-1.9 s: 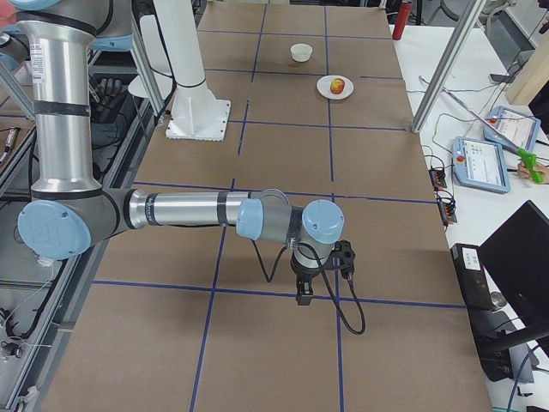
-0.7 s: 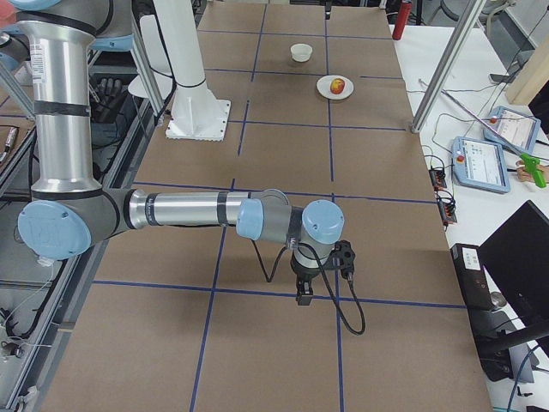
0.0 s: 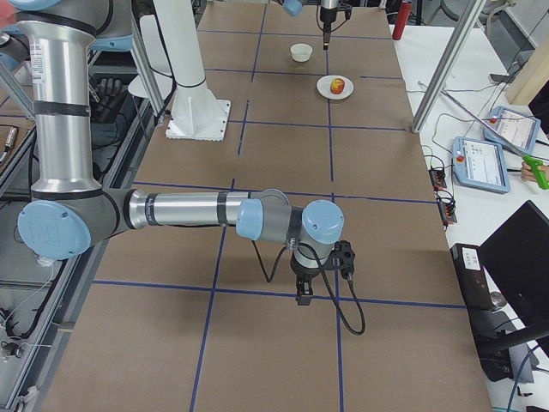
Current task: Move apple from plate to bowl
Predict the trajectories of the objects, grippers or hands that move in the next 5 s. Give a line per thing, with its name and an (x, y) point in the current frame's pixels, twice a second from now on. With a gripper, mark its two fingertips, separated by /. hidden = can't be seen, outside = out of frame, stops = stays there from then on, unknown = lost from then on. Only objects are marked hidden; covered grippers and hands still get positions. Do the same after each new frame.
red-yellow apple: (337, 86) (337, 86) (337, 86) (337, 86) (337, 86) (337, 86) (337, 86) (336, 77) (334, 65) (332, 53) (323, 48)
right gripper (far arm): (326, 50)/(326, 44) (330, 65)/(330, 58) (333, 79)/(333, 73) (335, 87)/(335, 80) (337, 89)/(336, 82) (338, 90)/(337, 83) (338, 89)/(337, 84) (336, 80)/(335, 75) (332, 69)/(332, 64) (329, 57)/(329, 52) (321, 52)/(321, 47)

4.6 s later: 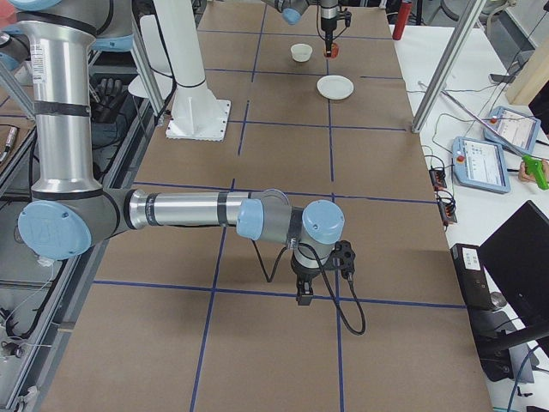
red-yellow apple: (331, 51) (321, 47) (311, 44) (304, 43) (302, 48) stops
right gripper (far arm): (329, 55)/(329, 50) (319, 52)/(319, 47) (309, 49)/(309, 43) (301, 47)/(301, 42) (299, 51)/(300, 46) (299, 50)/(300, 45) (303, 41)/(303, 36) outside outside outside outside

